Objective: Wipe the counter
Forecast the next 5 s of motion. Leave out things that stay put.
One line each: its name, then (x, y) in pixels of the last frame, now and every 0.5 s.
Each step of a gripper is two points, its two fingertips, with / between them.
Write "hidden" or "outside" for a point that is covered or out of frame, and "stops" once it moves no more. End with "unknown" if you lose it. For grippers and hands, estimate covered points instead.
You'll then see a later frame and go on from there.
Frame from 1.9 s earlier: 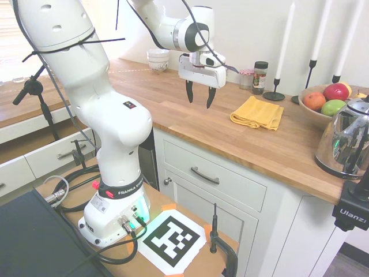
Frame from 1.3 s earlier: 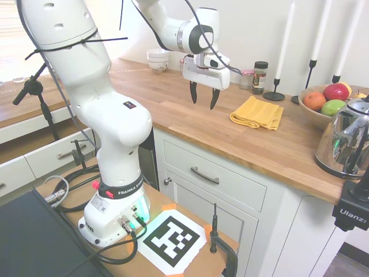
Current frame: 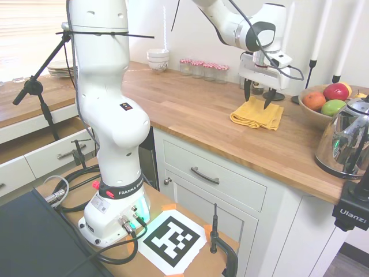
gripper: (266, 107)/(250, 100) (267, 112)/(251, 104) (265, 115)/(250, 107) (262, 115)/(249, 108) (257, 115)/(252, 112) (255, 112)/(254, 111) (259, 110)/(259, 110) (259, 108)/(258, 108) (260, 112)/(253, 108) (264, 114)/(249, 107) (264, 117)/(248, 109)

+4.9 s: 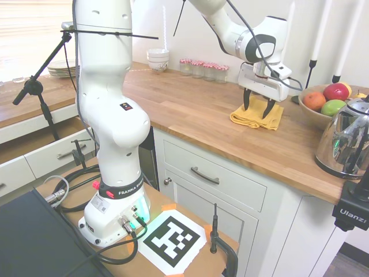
yellow cloth: (258, 114) (258, 114) (257, 114) (257, 113) (257, 112) (247, 108) (224, 101) (201, 95) (205, 96) (209, 96) (218, 99)
gripper: (264, 116)/(248, 108) (263, 121)/(248, 113) (263, 121)/(248, 113) (259, 119)/(249, 113) (254, 116)/(252, 115) (246, 112)/(245, 112) (219, 102)/(218, 102) (195, 96)/(194, 96) (184, 93)/(184, 93) (187, 94)/(186, 94) (216, 101)/(215, 100)

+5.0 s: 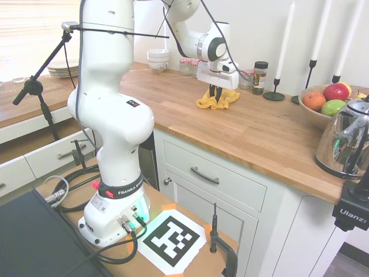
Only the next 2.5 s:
yellow cloth: (218, 99) (248, 108) (258, 112) (259, 113) stops
gripper: (216, 101)/(215, 100) (246, 112)/(245, 111) (256, 116)/(255, 116) (256, 117)/(255, 116) (263, 121)/(255, 117) (264, 115)/(253, 110)

